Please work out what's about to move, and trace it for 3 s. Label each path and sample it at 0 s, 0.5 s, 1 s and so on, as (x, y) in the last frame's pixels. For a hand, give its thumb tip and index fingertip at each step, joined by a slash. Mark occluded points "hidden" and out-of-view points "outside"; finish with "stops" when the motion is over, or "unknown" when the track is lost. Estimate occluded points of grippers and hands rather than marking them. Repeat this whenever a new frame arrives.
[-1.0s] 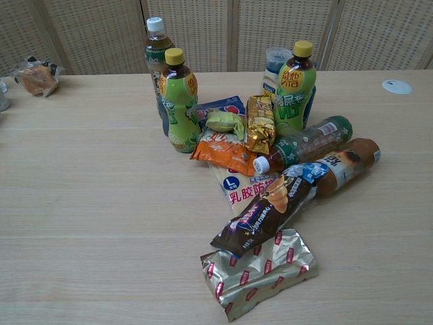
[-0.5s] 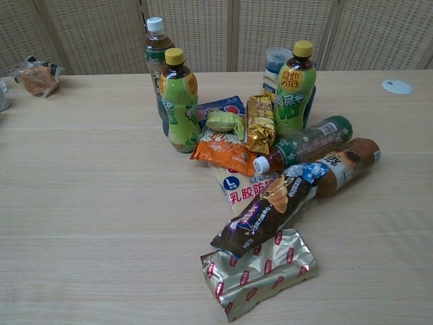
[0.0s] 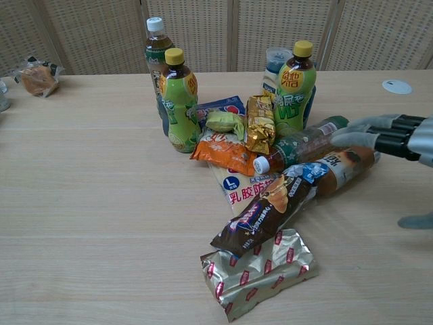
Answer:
dark brown snack bag: (269, 207) (269, 207) (275, 209) (306, 215) (310, 193) (283, 132) (248, 74)
silver foil packet with red logos: (258, 272) (258, 272) (265, 278) (297, 308) (304, 313) stops
brown drink bottle with white cap: (340, 168) (340, 168) (342, 168) (350, 167) (362, 173) (376, 181) (384, 186)
five-fingered robot hand: (399, 223)/(332, 141) (337, 235)/(264, 170) (317, 244)/(245, 203) (333, 235)/(289, 219) (336, 214)/(297, 201) (309, 162)/(269, 139) (272, 109)/(229, 79)

